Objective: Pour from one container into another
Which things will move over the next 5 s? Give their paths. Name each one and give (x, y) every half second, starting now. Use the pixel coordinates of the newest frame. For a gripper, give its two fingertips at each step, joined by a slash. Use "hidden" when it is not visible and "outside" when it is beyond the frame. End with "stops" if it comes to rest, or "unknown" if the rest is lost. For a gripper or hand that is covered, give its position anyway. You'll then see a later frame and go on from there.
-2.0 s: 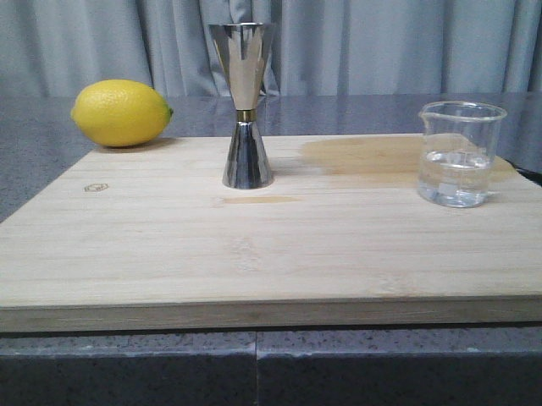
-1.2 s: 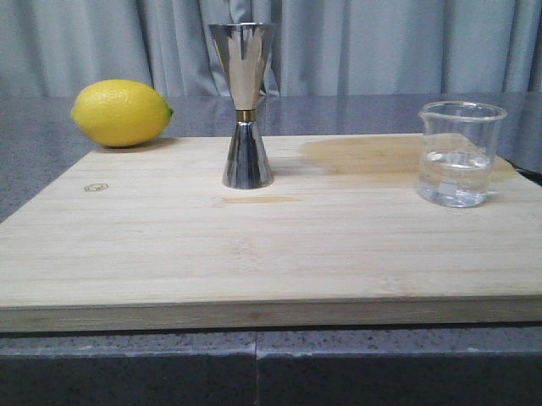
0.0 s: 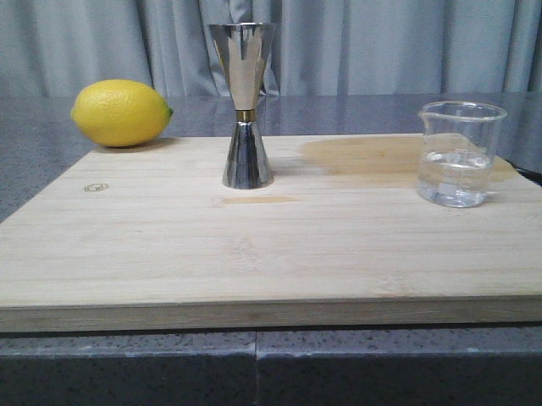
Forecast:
robot's left gripper: outside outside outside outside outside outside (134, 54)/(194, 63) (204, 92)/(254, 101) (260, 94)/(302, 102) (252, 108)/(288, 113) (253, 110)/(283, 114)

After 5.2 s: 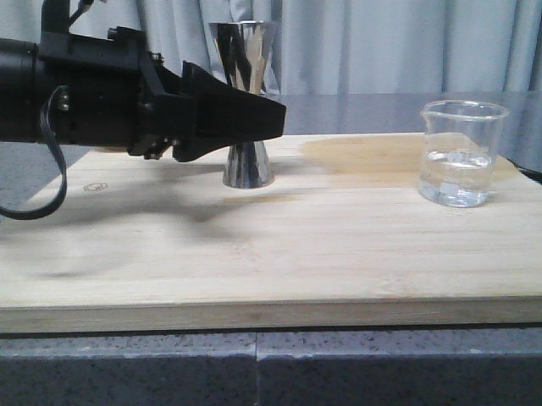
steel double-cone jigger: (246, 106) (246, 106) (246, 106) (246, 106) (248, 105) (253, 101) (259, 86) (266, 71) (271, 67) (276, 63) (279, 64)
robot's left gripper: (257, 116)/(282, 121) (258, 122)/(281, 127) (268, 122)/(289, 126) (269, 121)/(288, 125) (273, 120)/(282, 121) (281, 117)/(288, 118) (285, 105)/(292, 106) (304, 72)/(310, 72) (307, 66)/(313, 66) (308, 72)/(314, 72) (308, 75)/(314, 75)
robot's right gripper: outside outside outside outside outside outside outside outside (536, 148)/outside (447, 164)/(520, 147) (415, 165)/(480, 148)

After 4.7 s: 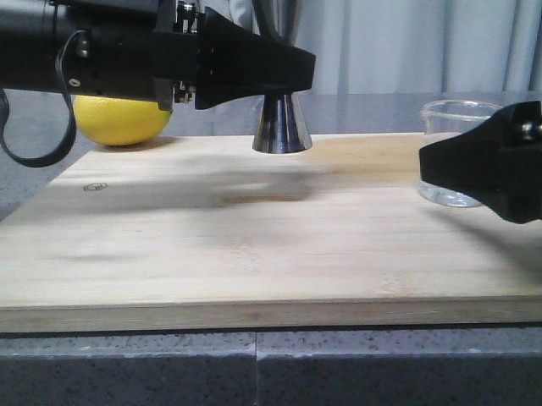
steel double-cone jigger: (279, 62) (279, 65) (279, 69) (279, 69) (279, 69) (279, 69) (281, 66) (281, 74) (282, 74) (282, 76) (283, 79)
small glass beaker: (460, 154) (460, 154) (460, 154) (460, 154) (462, 153) (466, 151) (466, 151) (419, 105) hidden hidden hidden
robot's left gripper: (308, 72)/(314, 73) (308, 77)/(314, 77) (309, 79)/(314, 80) (309, 79)/(314, 80) (309, 79)/(314, 80) (309, 79)/(314, 80) (311, 76)/(316, 76) (311, 84)/(316, 85) (311, 85)/(316, 85) (312, 85)/(316, 85) (315, 88)/(319, 89)
robot's right gripper: (426, 160)/(497, 142) (414, 167)/(475, 151) (399, 170)/(458, 155) (403, 157)/(462, 145) (411, 155)/(457, 146) (414, 153)/(455, 146) (414, 153)/(455, 145) (375, 104)/(413, 97) outside outside outside

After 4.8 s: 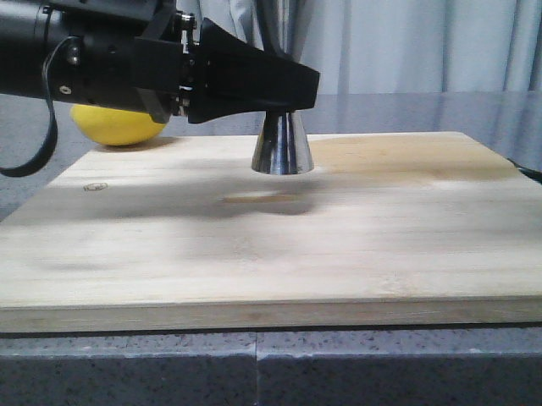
steel double-cone jigger: (282, 79) (285, 79) (287, 81) (286, 82) (286, 82) (286, 82) (286, 83) (286, 85) (286, 87) stops
robot's left gripper: (312, 91)/(317, 91) (316, 87)/(320, 88) (316, 91)/(320, 91) (316, 93)/(320, 94) (316, 93)/(320, 94) (316, 93)/(320, 93) (316, 93)/(320, 93) (316, 98)/(319, 99) (316, 98)/(319, 99) (316, 101)/(319, 102) (316, 103)/(319, 104)

